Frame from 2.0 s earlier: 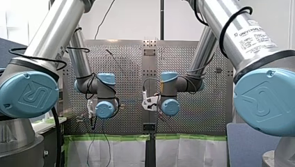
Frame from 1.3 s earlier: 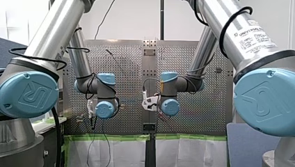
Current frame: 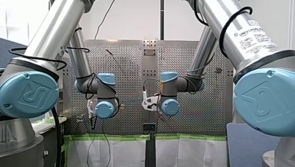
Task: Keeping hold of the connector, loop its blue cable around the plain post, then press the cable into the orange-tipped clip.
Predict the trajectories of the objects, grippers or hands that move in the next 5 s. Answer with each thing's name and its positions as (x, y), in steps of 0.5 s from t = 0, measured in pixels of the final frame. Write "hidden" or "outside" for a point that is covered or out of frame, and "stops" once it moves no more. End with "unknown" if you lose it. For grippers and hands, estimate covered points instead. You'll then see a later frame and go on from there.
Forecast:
blue cable with connector: (105, 128) (105, 128) (105, 128) (105, 128) (105, 128) (105, 128) (105, 128) (105, 129) (106, 134) (108, 138) (110, 133)
robot's left gripper: (116, 102) (116, 102) (116, 102) (116, 102) (116, 102) (116, 102) (116, 102) (116, 102) (120, 106) (119, 118) (123, 106)
robot's right gripper: (158, 98) (158, 98) (158, 98) (158, 98) (158, 98) (158, 98) (158, 98) (158, 98) (163, 112) (165, 130) (161, 118)

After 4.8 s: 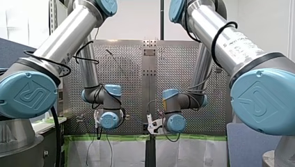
blue cable with connector: (109, 138) (112, 126) (110, 115) (109, 104) (105, 93) (95, 83) (90, 79) (90, 83) (90, 86) (96, 91) (102, 96)
robot's left gripper: (122, 112) (124, 95) (119, 80) (113, 66) (107, 49) (97, 27) (93, 29) (88, 46) (90, 57) (98, 65) (100, 66)
robot's right gripper: (164, 125) (158, 106) (156, 84) (153, 62) (152, 36) (152, 31) (149, 37) (147, 42) (146, 47) (146, 57) (145, 66)

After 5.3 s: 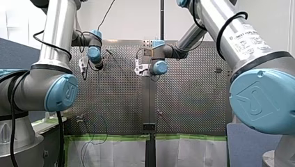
blue cable with connector: (100, 97) (104, 97) (108, 96) (110, 94) (112, 92) (114, 94) (115, 96) (116, 98) (116, 98) (117, 97) (116, 95)
robot's left gripper: (100, 67) (102, 71) stops
robot's right gripper: (145, 72) (146, 95) (149, 111) (159, 121) (167, 131) (173, 146) (178, 166) outside (177, 163) (177, 152) (174, 134)

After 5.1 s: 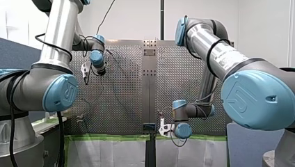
robot's left gripper: (103, 73) (103, 73) (100, 73) (96, 74) (97, 68) (97, 68) (99, 64) (101, 62) (97, 49) (96, 31) (104, 35)
robot's right gripper: (175, 131) (178, 118) (179, 103) (179, 98) (177, 103) (178, 112) (182, 118) stops

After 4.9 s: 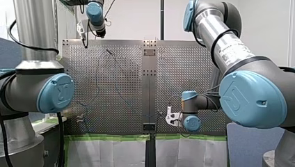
robot's left gripper: (102, 34) (110, 39) (108, 48) (107, 49) (104, 48) (103, 48) (106, 46) (117, 54) (120, 60) (120, 65) (117, 65)

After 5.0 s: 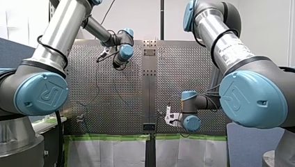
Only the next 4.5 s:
robot's left gripper: (117, 65) (115, 69) (113, 70) (113, 75) (112, 78) (113, 82) (112, 85) (119, 95) (129, 103) (136, 113)

